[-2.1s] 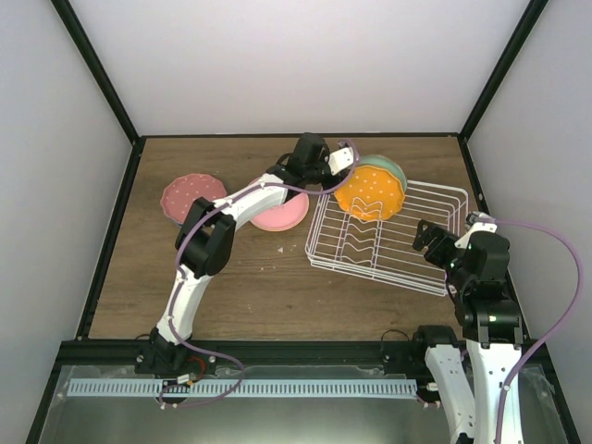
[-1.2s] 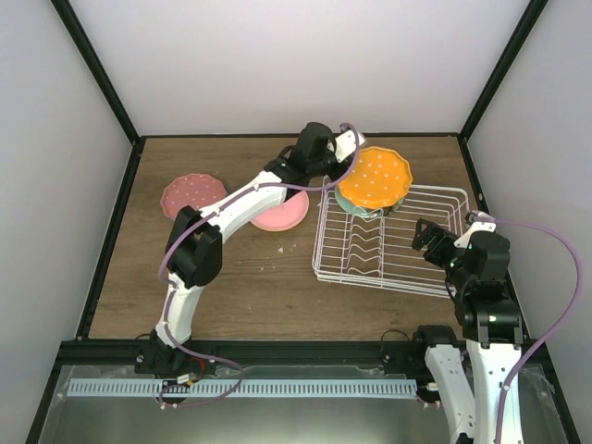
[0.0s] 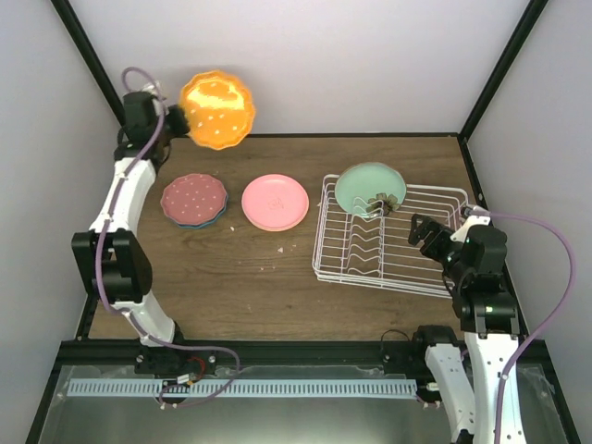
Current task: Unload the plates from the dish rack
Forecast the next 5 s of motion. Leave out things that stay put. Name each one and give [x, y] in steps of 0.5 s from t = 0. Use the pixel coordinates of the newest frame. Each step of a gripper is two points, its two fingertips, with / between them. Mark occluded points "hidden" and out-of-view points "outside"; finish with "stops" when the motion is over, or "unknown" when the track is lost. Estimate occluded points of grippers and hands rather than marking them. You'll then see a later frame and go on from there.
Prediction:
orange polka-dot plate: [217, 110] [190, 161] [190, 187] [192, 195] stops
robot's left gripper: [182, 111]/[183, 111] [158, 179]/[159, 178] [165, 209]/[166, 207] [164, 207]/[166, 205] [165, 208]/[166, 206] [158, 208]/[168, 194] [123, 166]/[141, 148] [288, 91]/[305, 102] [337, 136]/[346, 154] [349, 147]/[355, 166] [358, 164]/[362, 181]

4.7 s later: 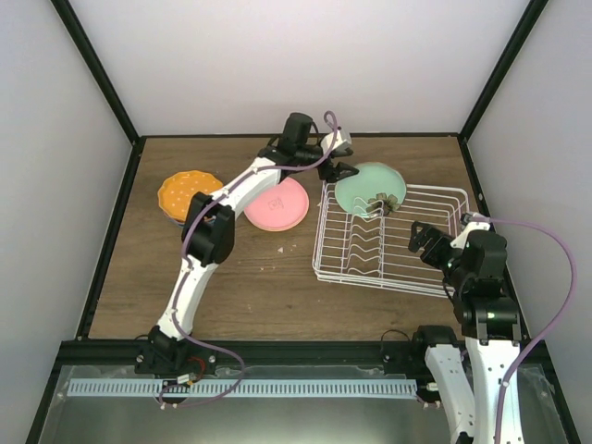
green flower plate: [370, 190] [370, 191] [372, 192] [387, 185] [355, 138] [307, 121] [257, 174] [268, 184] [275, 192] [275, 198] [273, 201]
white wire dish rack: [390, 236] [390, 236] [392, 239] [415, 239] [420, 240] stops
robot's left gripper: [351, 154]/[357, 172] [360, 169]/[362, 179] [362, 170]/[362, 172] [378, 168]/[379, 169] [376, 131]/[377, 133] [222, 96]/[224, 95] [229, 174]/[230, 172] [243, 181]/[244, 180] [251, 189]/[252, 188] [251, 195]/[253, 193] [244, 198]/[263, 182]

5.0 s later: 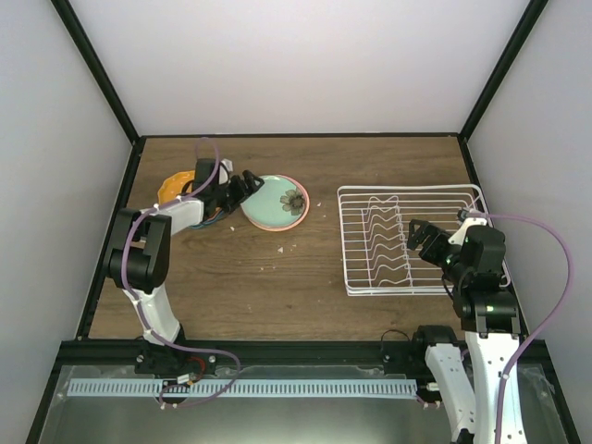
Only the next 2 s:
robot's left gripper: [244, 198]/[263, 182] [243, 198]/[266, 185] [238, 200]/[267, 190] [234, 196]/[264, 188] [229, 162]/[262, 158]
robot's right gripper: [412, 222]/[446, 237] [412, 222]/[445, 237] [412, 223]/[446, 238] [410, 223]/[443, 237] [390, 213]/[418, 227]

